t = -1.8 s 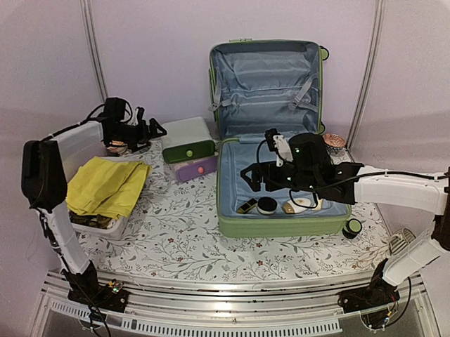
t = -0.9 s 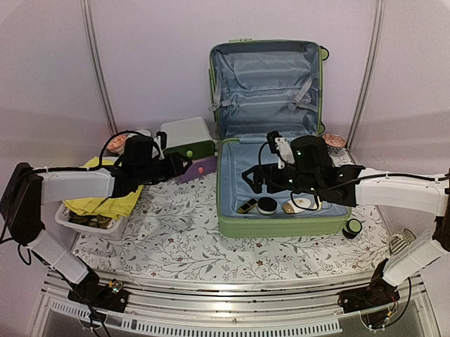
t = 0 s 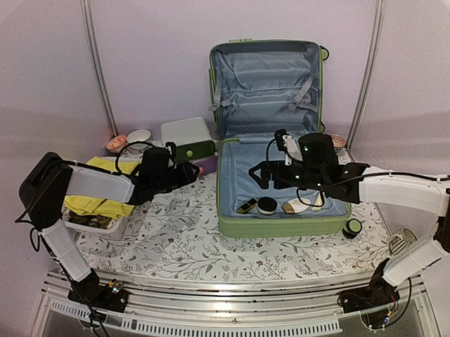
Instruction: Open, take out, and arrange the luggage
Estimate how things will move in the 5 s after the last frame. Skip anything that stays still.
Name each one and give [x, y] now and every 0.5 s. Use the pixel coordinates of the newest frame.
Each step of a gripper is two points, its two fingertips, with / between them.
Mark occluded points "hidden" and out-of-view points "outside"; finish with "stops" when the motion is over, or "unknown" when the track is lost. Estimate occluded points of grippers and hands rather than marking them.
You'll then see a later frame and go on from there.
robot's left gripper: [187, 174]/[198, 169] [189, 174]/[198, 169] [191, 177]/[199, 172] [191, 188]/[197, 180] [193, 188]/[198, 180] [197, 183]/[200, 174] [199, 180]/[201, 171] [198, 176]/[200, 168] [198, 174]/[199, 165] [200, 172]/[201, 163] [203, 177]/[203, 167]

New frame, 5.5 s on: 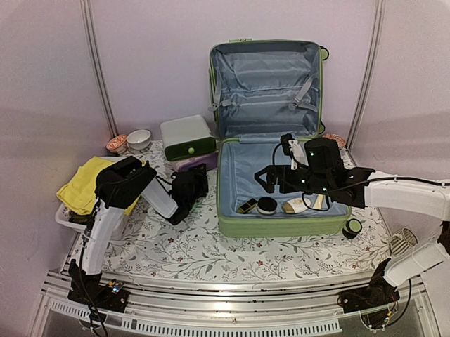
robot's left gripper: [205, 176]/[203, 165] [204, 174]/[202, 163] [199, 171]/[198, 164] [192, 170]/[192, 167] [199, 172]/[198, 161] [203, 168]/[201, 158] [202, 174]/[199, 163] [205, 171]/[203, 160] [205, 167]/[204, 158] [200, 165]/[200, 162] [187, 174]/[187, 170]

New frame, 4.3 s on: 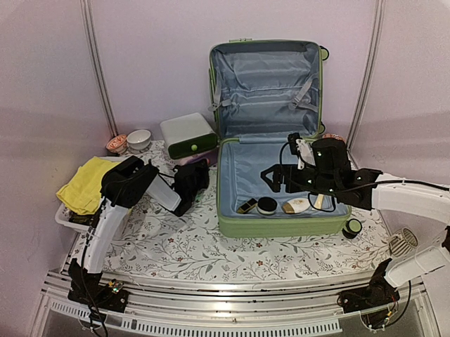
white box with green drawer: [188, 136] [187, 137] [186, 138] [185, 138] [184, 139] [183, 140] [182, 140] [181, 141] [180, 142] stops
robot's left gripper: [204, 165]/[203, 160] [194, 170]/[194, 166] [170, 175]/[170, 170] [172, 182]/[176, 171] [163, 160]/[174, 143] [156, 146]/[169, 130] [169, 153]/[178, 137] [173, 153]/[178, 138] [174, 153]/[179, 140] [171, 156]/[178, 145] [159, 162]/[166, 153]

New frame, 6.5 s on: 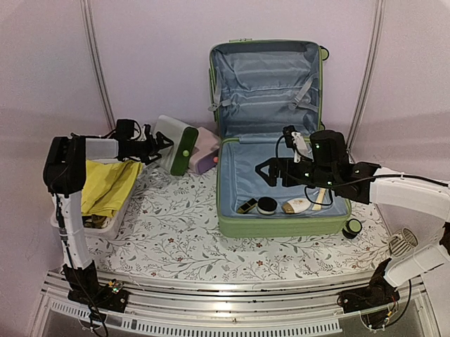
white box with green drawer: [174, 145] [171, 149] [168, 153] [168, 153] [168, 153] [169, 153] [169, 153] [170, 153] [173, 151] stops
robot's left gripper: [161, 155]/[173, 143] [165, 148]/[173, 134] [148, 136]/[160, 121] [143, 141]/[143, 141] [137, 156]/[137, 156] [140, 155]/[140, 155] [150, 161]/[150, 161] [147, 168]/[147, 168] [148, 170]/[148, 170] [154, 163]/[154, 163] [152, 163]/[152, 163]

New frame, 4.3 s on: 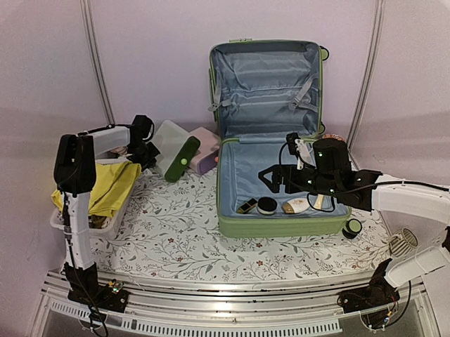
robot's left gripper: [153, 166]/[153, 166] [153, 163]/[153, 163] [148, 165]/[148, 165] [145, 167]/[145, 167] [154, 159]/[154, 159] [155, 157]/[156, 156] [152, 163]/[169, 147] [168, 167]/[186, 154] [164, 180]/[184, 169] [156, 170]/[181, 173] [172, 157]/[194, 170]

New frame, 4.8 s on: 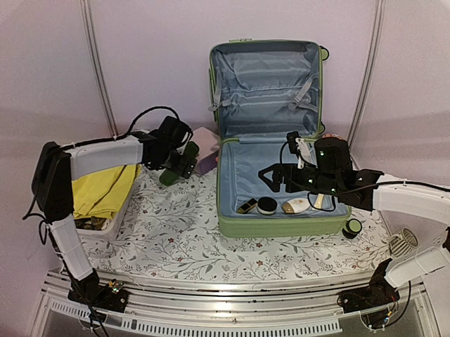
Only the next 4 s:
robot's left gripper: [167, 158]/[190, 169] [173, 159]/[193, 173] [167, 160]/[186, 175] [165, 157]/[182, 171] [169, 151]/[182, 165] [169, 158]/[183, 172] [167, 161]/[183, 174] [162, 163]/[178, 176] [162, 163]/[174, 173]

